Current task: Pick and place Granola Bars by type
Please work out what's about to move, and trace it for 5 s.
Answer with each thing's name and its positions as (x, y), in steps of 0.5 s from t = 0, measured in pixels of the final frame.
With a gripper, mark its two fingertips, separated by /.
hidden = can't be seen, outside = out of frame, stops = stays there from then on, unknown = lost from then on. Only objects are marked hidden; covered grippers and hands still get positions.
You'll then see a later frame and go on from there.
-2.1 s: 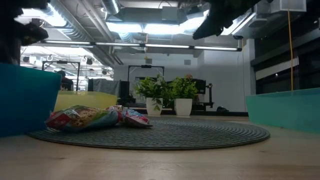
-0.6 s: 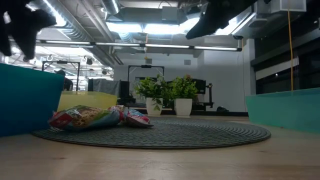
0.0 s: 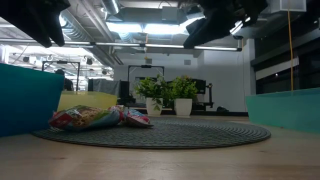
pink and blue granola bar: (133, 117) (133, 117) (133, 117) (134, 117) (136, 116) (138, 113) (137, 106) (125, 86) (120, 80) (122, 81) (128, 82)
robot's left gripper: (63, 45)/(51, 46) (72, 41)/(63, 43) (73, 40)/(64, 43) (72, 41)/(64, 43) (73, 40)/(65, 42) (73, 40)/(66, 42) (72, 41)/(65, 42) (77, 38)/(70, 41) (90, 41)/(86, 44) (112, 65)/(108, 68) (115, 68)/(112, 71)
robot's right gripper: (189, 44)/(184, 47) (176, 55)/(165, 56) (162, 95)/(147, 89) (152, 109)/(131, 99) (151, 124)/(135, 117) (144, 122)/(142, 121) (139, 102)/(139, 102) (124, 79)/(124, 78) (121, 71)/(121, 71) stops

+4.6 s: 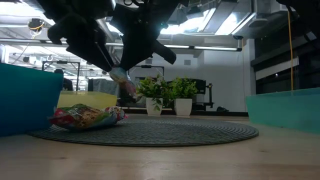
pink and blue granola bar: (123, 82) (130, 82) (137, 82) (142, 82) hidden hidden hidden (273, 36) (286, 69) (289, 75) (293, 80)
robot's left gripper: (114, 67)/(110, 69) (115, 67)/(113, 71) (104, 72)/(101, 78) (100, 73)/(97, 78) (99, 56)/(97, 59) (99, 54)/(97, 57) stops
robot's right gripper: (121, 71)/(121, 71) (121, 71)/(121, 71) (128, 73)/(128, 73) (144, 66)/(144, 66) (166, 34)/(166, 34) outside outside (275, 34)/(275, 34) (292, 66)/(292, 66) (298, 71)/(298, 71) (296, 71)/(296, 72)

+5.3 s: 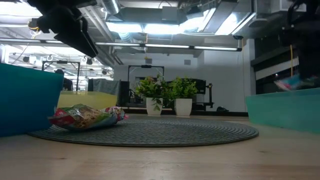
red and green granola bar: (87, 117) (87, 117) (87, 117) (87, 117) (87, 117) (87, 117) (87, 117) (87, 117) (87, 117) (90, 117) (129, 57)
robot's left gripper: (97, 54)/(95, 56) (96, 52)/(93, 55) (96, 52)/(93, 55) (96, 52)/(94, 54) (99, 50)/(97, 51) (100, 47)/(98, 48) (101, 43)/(98, 42) (94, 31)/(90, 26) (92, 25)/(88, 21) stops
robot's right gripper: (304, 79)/(304, 79) (304, 83)/(305, 83) (290, 72)/(291, 78) (241, 54)/(235, 60) (201, 62)/(193, 63) (144, 44)/(127, 46) (114, 103)/(94, 93) (107, 103)/(88, 94) (100, 120)/(83, 110) (95, 126)/(89, 122) (128, 68)/(125, 68)

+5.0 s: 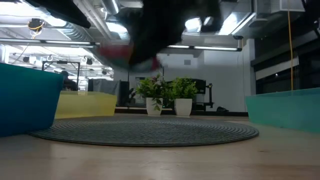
red and green granola bar: (129, 57) (188, 27) (244, 3) (276, 16) (304, 66) hidden hidden hidden hidden hidden hidden
robot's left gripper: (90, 26)/(86, 21) (87, 24)/(82, 18) (87, 25)/(82, 19) (87, 25)/(82, 19) (87, 25)/(82, 19) (87, 25)/(82, 19) (89, 24)/(84, 19) (89, 25)/(89, 25) (73, 42)/(73, 42) (82, 43)/(82, 43) (85, 47)/(85, 47)
robot's right gripper: (128, 68)/(125, 68) (178, 7)/(177, 9) (242, 6)/(241, 7) (266, 11)/(266, 12) (319, 67)/(319, 67) outside (279, 71)/(280, 73) (220, 31)/(220, 31) (223, 46)/(224, 46) (240, 53)/(240, 54) (243, 58)/(243, 58)

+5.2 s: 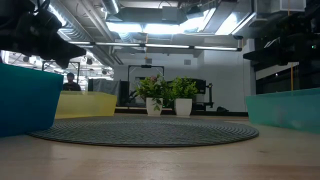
robot's left gripper: (85, 52)/(85, 52) (85, 66)/(85, 66) stops
robot's right gripper: (243, 58)/(243, 58) (246, 64)/(246, 64) (249, 46)/(249, 46) (252, 45)/(251, 45) stops

